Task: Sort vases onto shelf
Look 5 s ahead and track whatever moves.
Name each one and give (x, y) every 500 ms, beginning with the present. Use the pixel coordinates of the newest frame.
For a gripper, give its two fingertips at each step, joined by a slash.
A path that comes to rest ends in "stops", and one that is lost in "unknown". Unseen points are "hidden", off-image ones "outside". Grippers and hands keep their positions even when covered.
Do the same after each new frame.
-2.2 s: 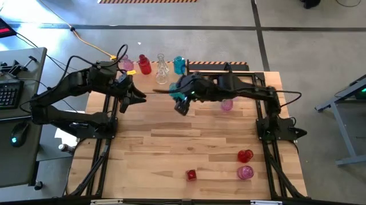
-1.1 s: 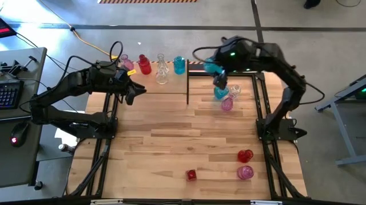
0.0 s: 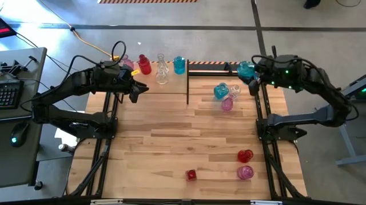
teal round glass vase: (246, 72) (234, 77) (222, 82) (209, 87) (198, 85) (190, 83) (185, 81) (181, 79) (178, 77) stops
robot's right gripper: (239, 76)/(246, 68) (228, 83)/(234, 76) (218, 87)/(223, 81) (203, 88)/(208, 82) (192, 87)/(197, 80) (185, 85)/(191, 78) (173, 81)/(180, 74) stops

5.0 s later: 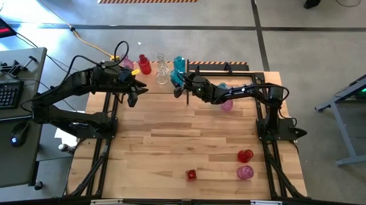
robot's right gripper: (171, 79)/(179, 73) (173, 78)/(180, 72) (173, 78)/(180, 72) (172, 78)/(180, 72) (172, 79)/(181, 72) (171, 78)/(181, 72) (170, 78)/(181, 71) (170, 76)/(180, 69) (170, 73)/(181, 66) (174, 71)/(184, 61) (186, 93)/(192, 81)

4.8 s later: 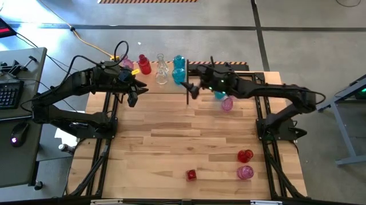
robot's right gripper: (180, 82)/(188, 70) (189, 110)/(194, 99) (189, 138)/(196, 130) (186, 164)/(193, 158) (183, 173)/(190, 163) (191, 173)/(201, 161) (191, 175)/(201, 165) (191, 176)/(201, 167) (193, 174)/(200, 168) (192, 174)/(197, 170) (194, 172)/(195, 171)

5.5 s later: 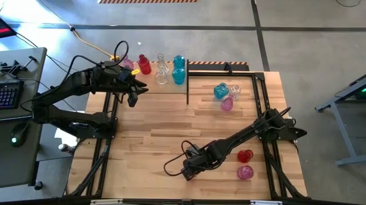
red square glass vase: (190, 174) (185, 167) (179, 160) (174, 153) (175, 145) (173, 134) (175, 130) (178, 129) (179, 126) (180, 124) (180, 121)
robot's left gripper: (147, 85)/(148, 89) (147, 85)/(148, 89) (147, 85)/(149, 89) (151, 87)/(153, 91) (154, 94)/(155, 97) (156, 98)/(155, 103) (160, 100)/(160, 104) (167, 104)/(167, 108) (173, 101)/(172, 105) (174, 101)/(173, 106) (174, 99)/(172, 108)
robot's right gripper: (193, 170)/(193, 170) (190, 169)/(190, 169) (183, 159)/(183, 159) (179, 149)/(179, 149) (179, 140)/(179, 140) (178, 128)/(178, 128) (180, 123)/(180, 123) (182, 123)/(182, 123) (183, 122)/(183, 122) (183, 119)/(183, 119) (183, 116)/(183, 116)

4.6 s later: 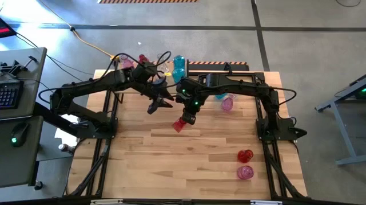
red square glass vase: (180, 124) (180, 120) (182, 116) (181, 112) (180, 105) (181, 103) (181, 102) (180, 103) (180, 105) (181, 106) (178, 104)
robot's left gripper: (174, 101)/(173, 107) (174, 99)/(172, 108) (175, 98)/(173, 107) (177, 97)/(175, 105) (176, 89)/(177, 98) (175, 89)/(177, 97) (180, 92)/(179, 102) (187, 96)/(187, 105) stops
robot's right gripper: (183, 119)/(183, 119) (183, 115)/(183, 115) (185, 109)/(185, 109) (185, 107)/(185, 107) (184, 100)/(184, 100) (184, 97)/(184, 97) (185, 97)/(185, 97) (185, 97)/(185, 97) (185, 97)/(185, 97) (185, 97)/(185, 97) (183, 96)/(185, 93)

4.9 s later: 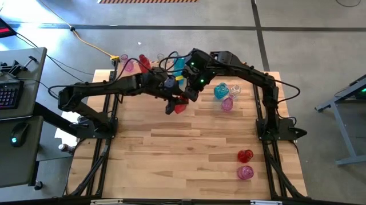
red square glass vase: (180, 105) (167, 103) (148, 102) (131, 95) (121, 92) (133, 95) (140, 91) (142, 84) (144, 80) stops
robot's left gripper: (187, 98)/(187, 104) (174, 96)/(175, 101) (156, 92)/(157, 97) (135, 82)/(136, 87) (121, 79)/(123, 84) (133, 84)/(136, 89) (140, 82)/(143, 86) (142, 75)/(146, 79) (143, 70)/(148, 74) stops
robot's right gripper: (184, 97)/(185, 94) (185, 93)/(187, 89) (186, 92)/(188, 89) stops

